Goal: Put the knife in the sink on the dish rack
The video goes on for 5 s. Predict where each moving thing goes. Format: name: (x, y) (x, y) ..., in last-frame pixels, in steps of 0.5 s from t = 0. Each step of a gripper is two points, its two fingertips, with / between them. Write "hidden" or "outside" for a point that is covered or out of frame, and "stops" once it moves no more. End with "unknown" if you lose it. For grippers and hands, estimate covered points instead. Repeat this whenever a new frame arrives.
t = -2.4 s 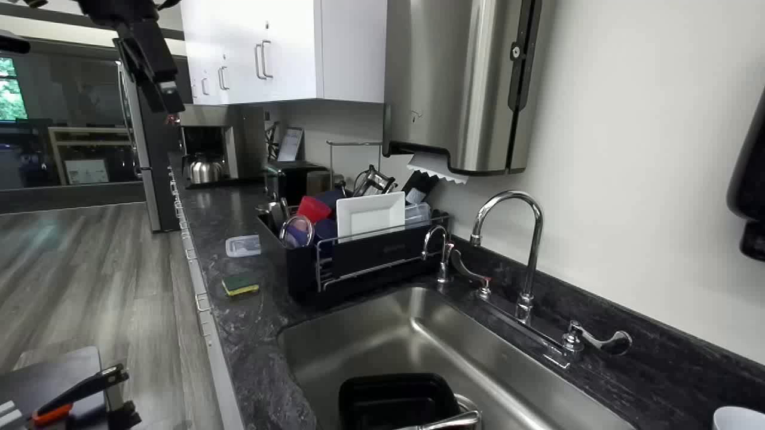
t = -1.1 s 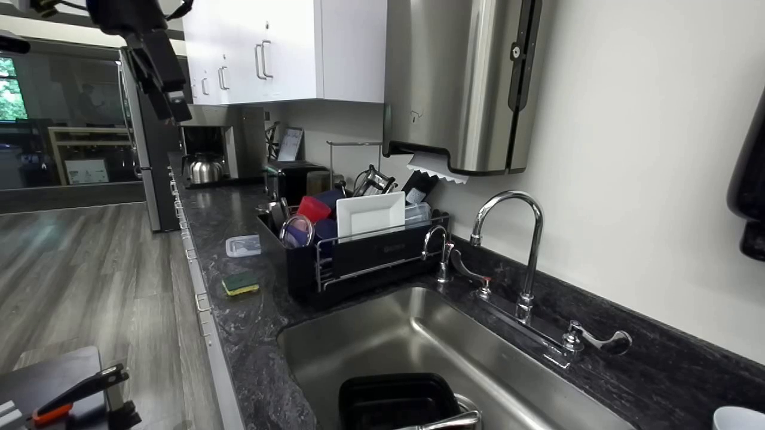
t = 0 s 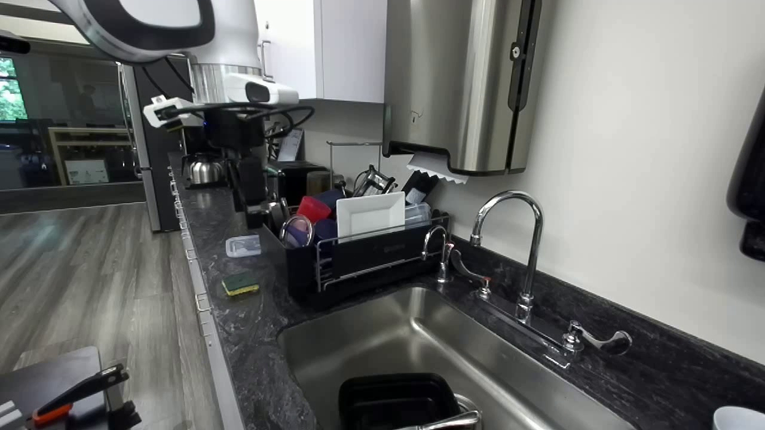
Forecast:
gripper: (258, 226)/(244, 211) (283, 278)/(272, 258) (327, 291)/(318, 271) (332, 288)/(322, 268) (342, 292)/(332, 272) (378, 332)/(371, 305) (385, 370)/(380, 338) (386, 377)/(381, 345) (384, 381)/(379, 348) (381, 424)/(375, 387) outside/(385, 401)

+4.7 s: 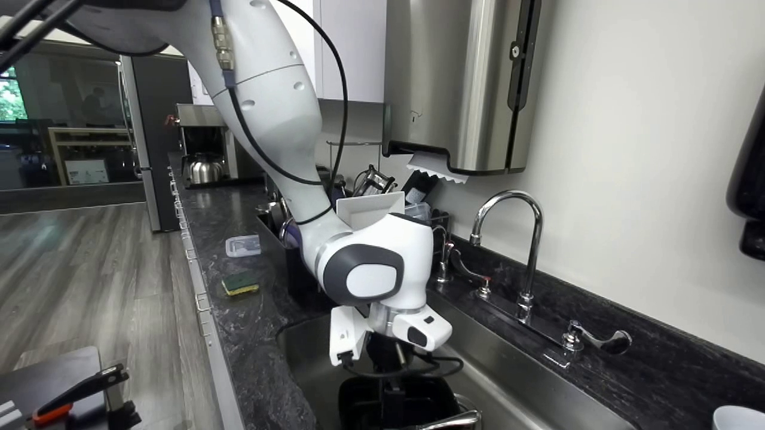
gripper: outside/(379, 399) (405, 426)/(392, 390) (416, 417)/(400, 382) (422, 423)/(403, 387) (424, 423)/(405, 386) (436, 421)/(419, 382) (438, 428)/(421, 388) (441, 428)/(424, 388) (438, 422)/(429, 401) (436, 418)/(433, 412) (436, 421)/(434, 415)

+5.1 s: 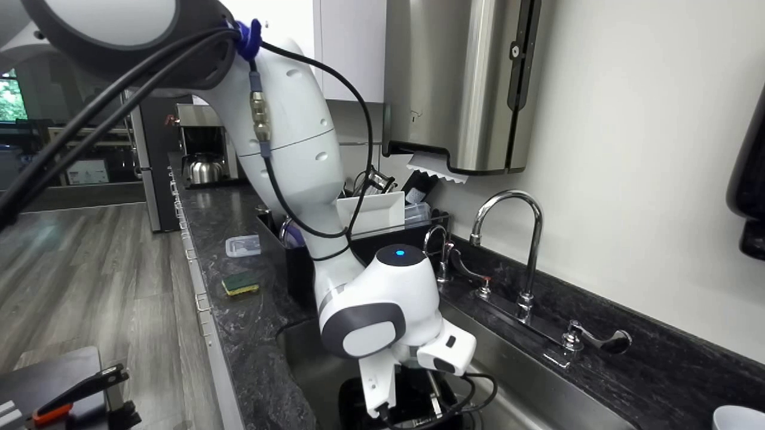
silver table knife: (415, 423) (410, 422) (400, 400) (396, 363) (383, 344) (359, 346) (328, 343) (296, 339) (276, 333) (296, 325) (325, 321)
gripper: (436, 423)/(434, 416) (427, 425)/(424, 418) (418, 409)/(415, 403) (423, 356)/(421, 350) (415, 332)/(412, 326) (390, 340)/(387, 333) (353, 337)/(350, 330) (317, 331)/(313, 324) (288, 319)/(284, 312) (305, 322)/(302, 315) (335, 323)/(333, 316)

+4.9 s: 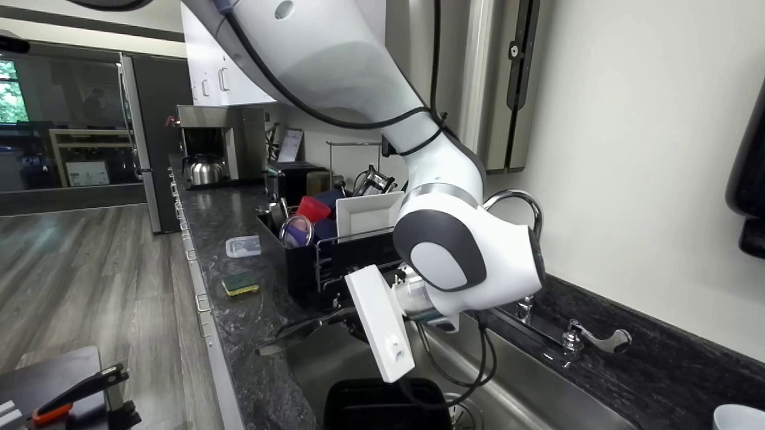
silver table knife: (324, 321) (327, 320) (329, 321) (330, 323) (330, 324) (327, 309) (321, 285) (315, 262) (308, 241) (299, 222) (291, 207)
gripper: (332, 323)/(329, 316) (339, 326)/(337, 319) (339, 328)/(337, 321) (344, 333)/(342, 326) (345, 333)/(343, 326) (341, 315)/(339, 308) (345, 269)/(341, 263) (339, 246)/(334, 240) (319, 211)/(313, 206) (315, 197)/(307, 193) (293, 174)/(285, 171)

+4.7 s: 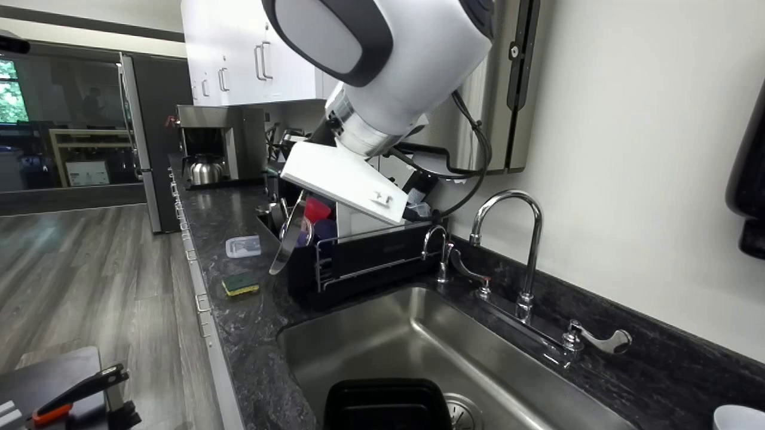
silver table knife: (296, 215) (288, 203) (280, 191) (276, 179) (274, 162) (273, 164) (273, 164) (273, 164) (258, 154) (248, 152) (250, 154)
gripper: (310, 192)/(303, 189) (284, 166)/(276, 163) (269, 162)/(262, 160) (283, 156)/(276, 155) (280, 140)/(273, 140) (278, 141)/(271, 141) (278, 141)/(271, 141) (278, 141)/(271, 141) (265, 135)/(258, 134) (249, 132)/(242, 132) (253, 139)/(247, 139)

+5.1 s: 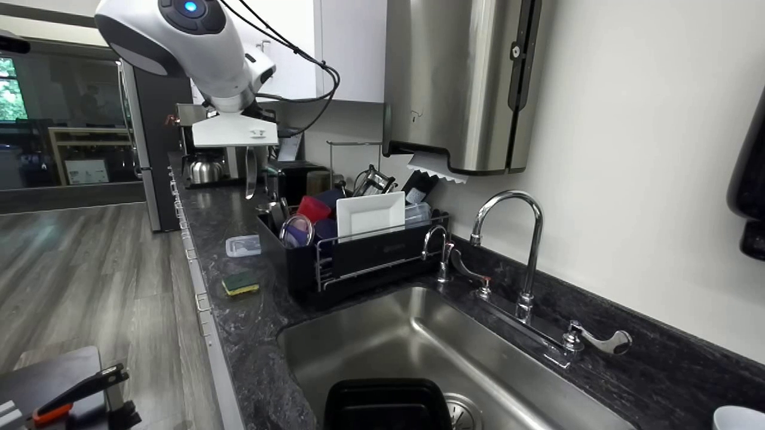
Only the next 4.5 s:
silver table knife: (251, 154) (256, 162) (258, 162) (261, 166) (262, 176) (258, 179) (255, 182) (254, 189) (256, 193) (259, 195)
gripper: (255, 138)/(249, 139) (259, 147)/(253, 148) (257, 141)/(252, 141) (260, 142)/(255, 143) (261, 149)/(256, 150) (252, 153)/(247, 154) (245, 155)/(240, 156) (241, 164)/(236, 165) (242, 164)/(237, 166) (245, 157)/(240, 159)

